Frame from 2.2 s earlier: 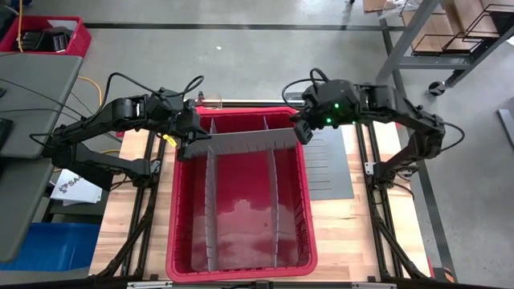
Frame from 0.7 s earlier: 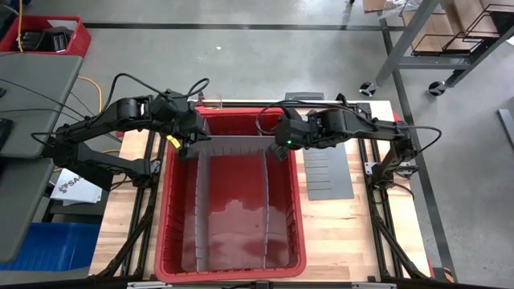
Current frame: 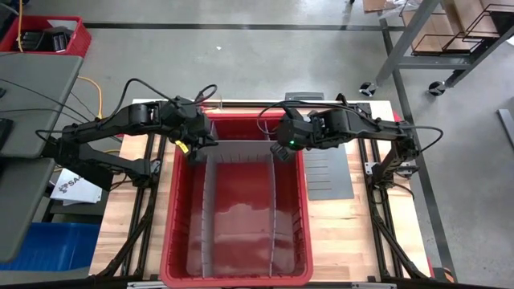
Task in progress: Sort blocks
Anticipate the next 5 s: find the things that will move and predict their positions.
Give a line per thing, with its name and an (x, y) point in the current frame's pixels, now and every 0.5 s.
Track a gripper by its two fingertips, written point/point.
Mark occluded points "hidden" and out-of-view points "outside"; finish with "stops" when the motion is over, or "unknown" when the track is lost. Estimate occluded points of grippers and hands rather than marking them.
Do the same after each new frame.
robot's left gripper: (218, 144)/(218, 144) (219, 144)/(219, 144) (218, 137)/(219, 140) (221, 134)/(222, 141) (217, 143)/(217, 144) (193, 175)/(193, 175) (172, 174)/(172, 174) (154, 191)/(154, 191) (170, 192)/(170, 192) stops
robot's right gripper: (283, 136)/(283, 136) (282, 135)/(282, 135) (284, 131)/(284, 131) (285, 131)/(285, 131) (284, 164)/(284, 164) (289, 183)/(289, 183) (288, 185)/(288, 185) (290, 181)/(290, 181) (279, 174)/(279, 174) (264, 176)/(264, 176) (270, 164)/(270, 164)

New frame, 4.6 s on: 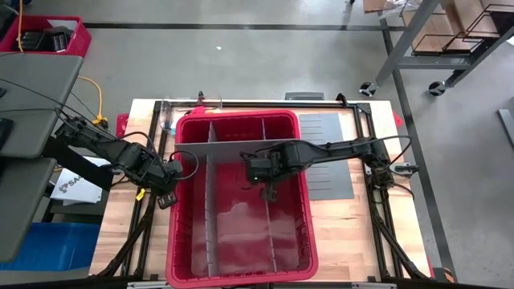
robot's left gripper: (172, 191)/(172, 191) (172, 191)/(172, 191) (172, 192)/(172, 192) (173, 193)/(173, 193) (175, 192)/(175, 192) (197, 176)/(197, 176) (205, 174)/(205, 174) (214, 175)/(214, 175) (203, 165)/(203, 165) (176, 176)/(176, 176) (155, 192)/(155, 192)
robot's right gripper: (265, 177)/(265, 177) (267, 147)/(267, 147) (252, 144)/(252, 144) (252, 139)/(252, 139) (256, 156)/(256, 156) (261, 161)/(261, 161) (263, 163)/(263, 163) (257, 161)/(257, 161) (263, 155)/(263, 155) (300, 197)/(300, 197) (324, 253)/(324, 253)

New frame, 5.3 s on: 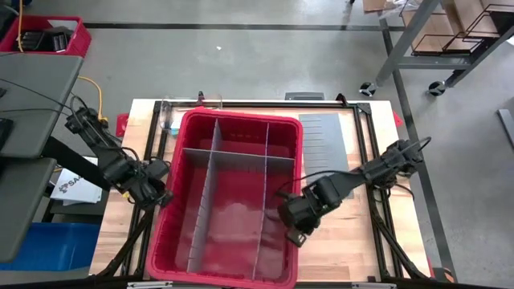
red plastic bin: (231, 197) (234, 196) (239, 190) (239, 191) (233, 193) stops
long grey slotted divider: (263, 200) (265, 197) (270, 185) (270, 186) (265, 191) stops
robot's left gripper: (165, 189)/(165, 189) (173, 178)/(173, 178) (171, 171)/(171, 171) (167, 158)/(167, 158) (169, 148)/(169, 148) (176, 138)/(176, 138) (198, 130)/(199, 132) (229, 110)/(234, 113) (235, 120)/(239, 122) (240, 122)/(240, 122) (174, 122)/(174, 122)
robot's right gripper: (302, 234)/(302, 234) (302, 188)/(302, 188) (303, 163)/(303, 163) (310, 179)/(310, 179) (301, 207)/(301, 207) (323, 180)/(323, 180) (336, 156)/(336, 156) (336, 146)/(347, 148) (335, 148)/(345, 149) (328, 151)/(338, 151) (326, 150)/(335, 151)

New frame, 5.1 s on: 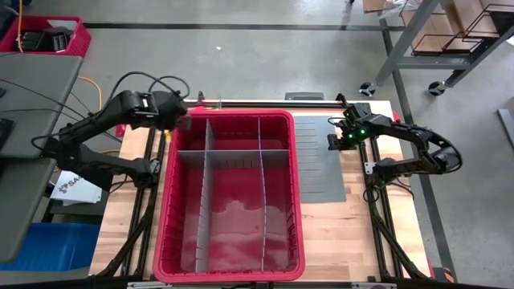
short grey slotted divider: (233, 159) (237, 160) (241, 161) (243, 161) stops
short grey slotted divider: (319, 159) (318, 159) (315, 161) (311, 164) (308, 165) (305, 166) (303, 167) (303, 171) (303, 176) (306, 179) (310, 180)
long grey slotted divider: (263, 194) (266, 196) (269, 198) (270, 199) stops
robot's left gripper: (172, 121)/(172, 121) (163, 136)/(163, 136) (176, 132)/(176, 132) (178, 131)/(178, 131) (181, 128)/(181, 128) (182, 127)/(182, 127) (182, 126)/(182, 126) (173, 104)/(173, 104) (182, 74)/(182, 74) (182, 71)/(182, 71) (186, 106)/(186, 106)
robot's right gripper: (326, 150)/(335, 151) (326, 150)/(335, 150) (322, 153)/(329, 154) (308, 149)/(313, 150) (325, 147)/(334, 144) (318, 161)/(327, 159) (301, 160)/(308, 158) (313, 137)/(314, 137) (310, 144)/(310, 144) (345, 174)/(345, 174) (337, 149)/(337, 149)

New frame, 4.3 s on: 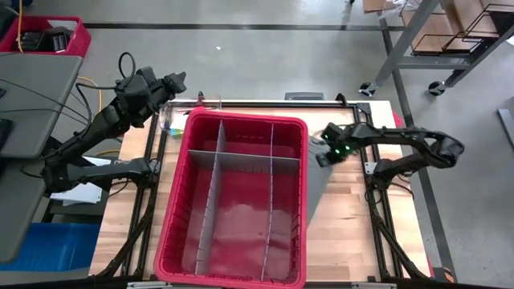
red plastic bin: (239, 197) (240, 197) (241, 197) (243, 197) (240, 198) (236, 198) (236, 198) (231, 196) (248, 189) (257, 187) (248, 189)
short grey slotted divider: (244, 162) (246, 162) (247, 162) (248, 162) (246, 162) (242, 163) (242, 163) (233, 160) (237, 154) (239, 153) (231, 154)
short grey slotted divider: (304, 178) (308, 179) (313, 181) (318, 182) (319, 191) (320, 203) (320, 203) (307, 186) (312, 167) (321, 164) (322, 167)
long grey slotted divider: (213, 195) (214, 195) (216, 195) (217, 195) (214, 196) (210, 197) (210, 197) (205, 197) (224, 197) (233, 197) (222, 198)
long grey slotted divider: (271, 200) (272, 200) (274, 200) (275, 200) (272, 200) (268, 201) (268, 201) (263, 195) (279, 179) (286, 172) (276, 174)
robot's left gripper: (185, 73)/(185, 73) (176, 77)/(176, 77) (208, 127)/(208, 127) (220, 139)/(220, 139) (217, 133)/(217, 133) (194, 120)/(194, 120) (190, 116)/(190, 116) (190, 116)/(190, 116) (191, 117)/(191, 117) (214, 152)/(214, 152) (215, 188)/(215, 188)
robot's right gripper: (329, 165)/(329, 165) (337, 166)/(337, 166) (327, 145)/(327, 145) (319, 142)/(319, 142) (324, 161)/(324, 161) (326, 171)/(326, 171) (326, 216)/(326, 216) (308, 199)/(308, 199) (325, 175)/(325, 175) (341, 169)/(341, 169) (341, 169)/(341, 169)

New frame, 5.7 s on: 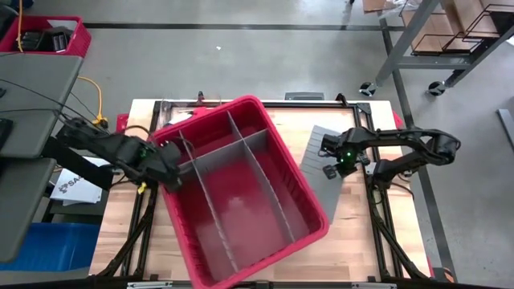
red plastic bin: (236, 191) (234, 192) (232, 192) (213, 199) (209, 200) stops
long grey slotted divider: (207, 200) (207, 199) (205, 199) (188, 199) stops
long grey slotted divider: (263, 177) (263, 179) (262, 181) (247, 197) (242, 200) stops
robot's left gripper: (173, 168)/(173, 168) (187, 156)/(187, 156) (185, 126)/(185, 126) (202, 122)/(202, 122) (263, 129)/(263, 129) (287, 96)/(287, 96) (236, 92)/(236, 92) (224, 102)/(224, 102) (199, 113)/(199, 113) (159, 108)/(159, 108) (149, 124)/(149, 124)
robot's right gripper: (342, 177)/(342, 177) (330, 171)/(330, 171) (314, 207)/(314, 207) (292, 238)/(292, 238) (334, 198)/(334, 198) (352, 165)/(352, 165) (323, 164)/(323, 164) (321, 137)/(322, 137) (317, 136)/(326, 132) stops

